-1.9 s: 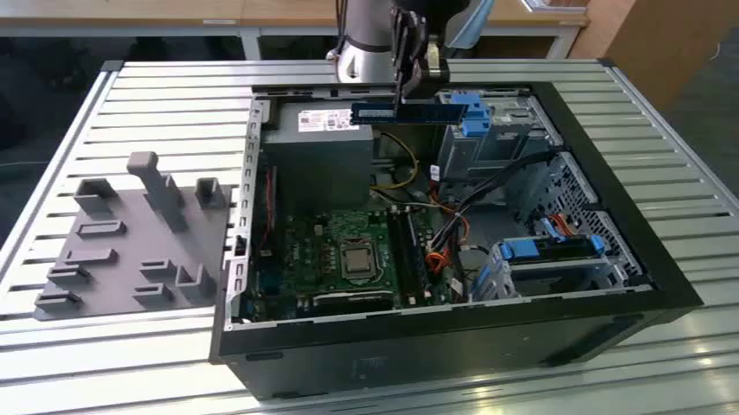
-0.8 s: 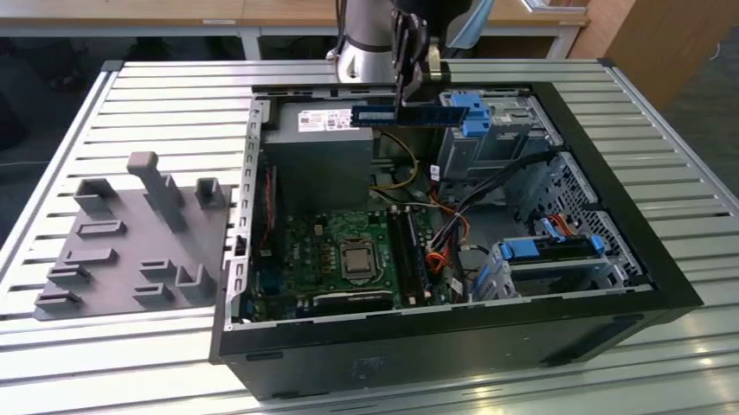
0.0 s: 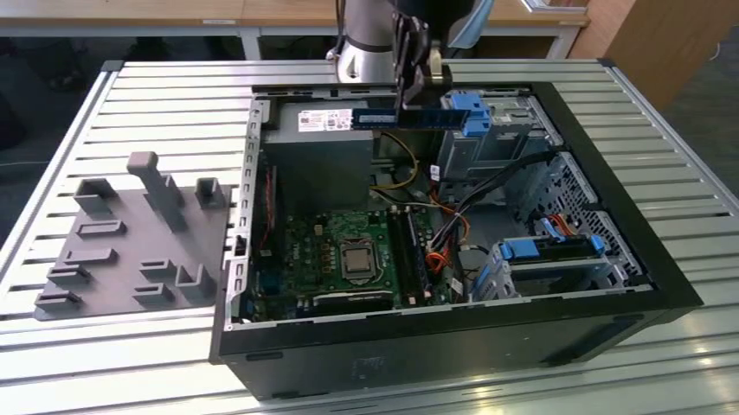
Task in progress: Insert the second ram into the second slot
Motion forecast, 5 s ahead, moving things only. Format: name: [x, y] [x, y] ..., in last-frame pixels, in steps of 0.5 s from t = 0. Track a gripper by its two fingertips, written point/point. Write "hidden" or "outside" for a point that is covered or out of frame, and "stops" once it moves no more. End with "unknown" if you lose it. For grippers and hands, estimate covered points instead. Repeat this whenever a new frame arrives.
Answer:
blue RAM stick: [411, 119] [412, 122] [414, 125] [415, 129] [416, 133] stops
gripper: [406, 119]/[406, 122] [408, 122]/[408, 124] [409, 123]/[410, 126] [411, 129]/[411, 131] [412, 134]/[413, 136] stops

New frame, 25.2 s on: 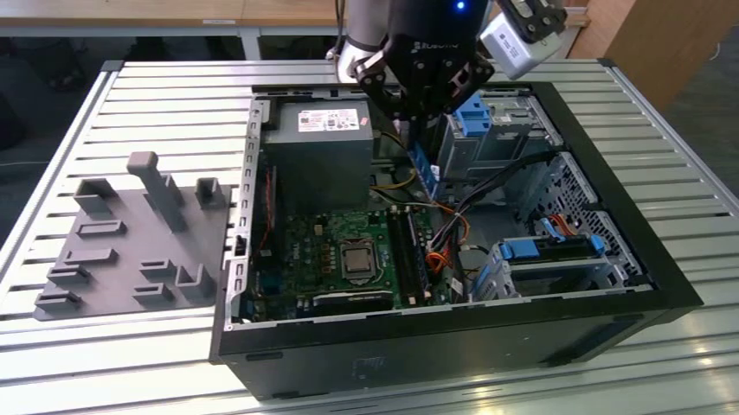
blue RAM stick: [416, 156] [415, 158] [413, 160] [413, 163] [412, 164] [412, 166] [411, 167] [411, 169] [411, 172] [411, 175] [410, 179]
gripper: [415, 144]/[412, 145] [415, 146]/[411, 146] [414, 147]/[411, 148] [414, 150]/[410, 150] [413, 152]/[410, 152] [413, 153]/[409, 154] [412, 155]/[409, 155] [412, 156]/[409, 157] [412, 159]/[409, 159] stops

